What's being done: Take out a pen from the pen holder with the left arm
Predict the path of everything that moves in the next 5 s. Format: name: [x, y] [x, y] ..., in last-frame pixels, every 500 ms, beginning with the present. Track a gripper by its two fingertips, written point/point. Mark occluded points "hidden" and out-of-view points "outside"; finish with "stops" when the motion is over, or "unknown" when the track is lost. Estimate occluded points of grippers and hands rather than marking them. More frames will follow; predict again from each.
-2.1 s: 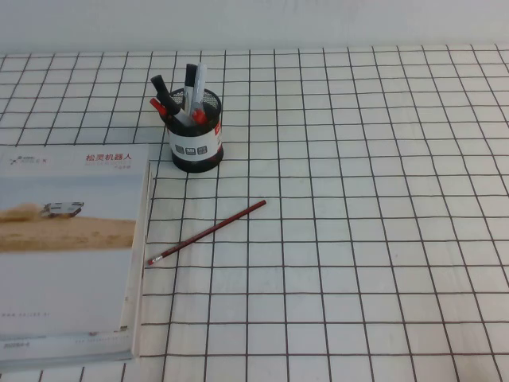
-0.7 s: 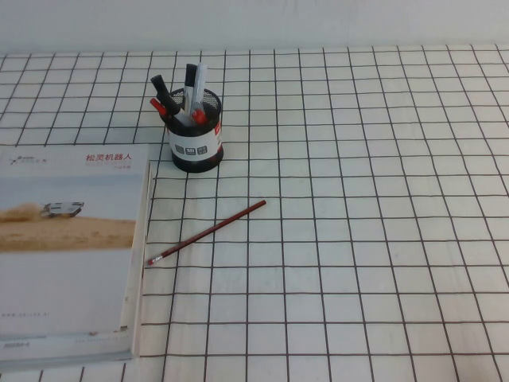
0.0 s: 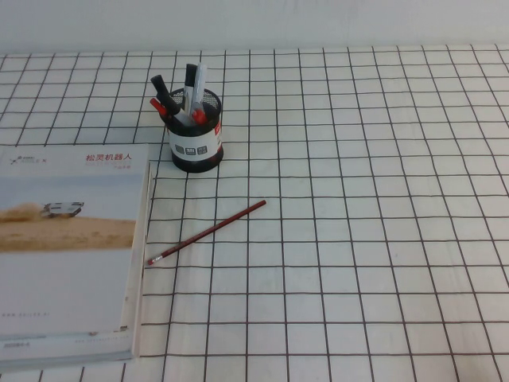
black robot gripper: outside outside outside outside [136, 113]/[160, 146] [166, 108]/[183, 139] [178, 111]/[194, 140] [178, 102]/[195, 130] [176, 96]/[196, 125] [175, 93]/[196, 121] [176, 89]/[197, 118]

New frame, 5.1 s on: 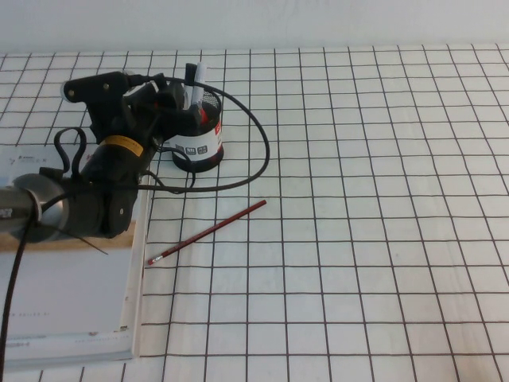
white marker with black cap: [185, 123] [185, 123] [185, 123] [186, 122] [187, 122] [187, 122] [188, 121] [190, 120] [191, 119] [188, 84] [173, 80]
black robot gripper: [176, 88]/[197, 118] [176, 95]/[200, 125] [174, 94]/[199, 124] [171, 92]/[197, 122] [167, 88]/[196, 118] [168, 87]/[196, 116] [170, 85]/[198, 112] [175, 86]/[200, 110] [180, 86]/[202, 108] [174, 47]/[198, 75] [169, 31]/[197, 57]

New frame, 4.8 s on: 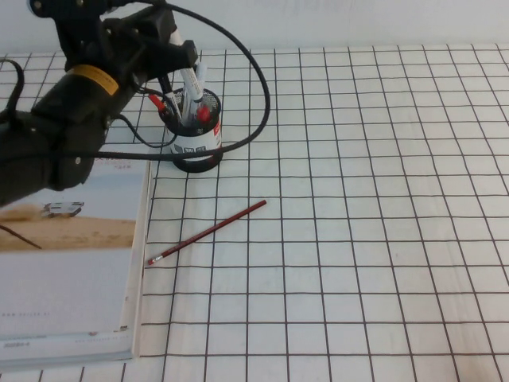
white marker with black cap: [184, 61] [157, 109] [172, 197] [204, 217] [203, 217] [196, 213] [198, 218] stops
black robot gripper: [167, 19]/[193, 51] [172, 48]/[204, 65] [191, 154]/[227, 154] [224, 175]/[257, 172] [226, 182]/[257, 183] [224, 187]/[250, 189] [226, 199]/[252, 201] [235, 195]/[259, 195] [226, 157]/[254, 153] [196, 118]/[229, 112] [115, 143]/[122, 216]

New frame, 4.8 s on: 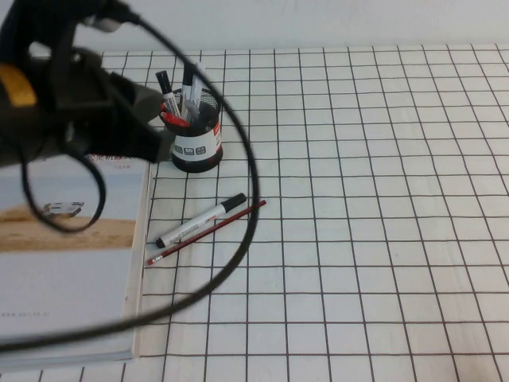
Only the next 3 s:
black robot gripper: [156, 100]/[167, 150] [54, 207]/[54, 317] [33, 250]/[45, 352] outside outside outside outside

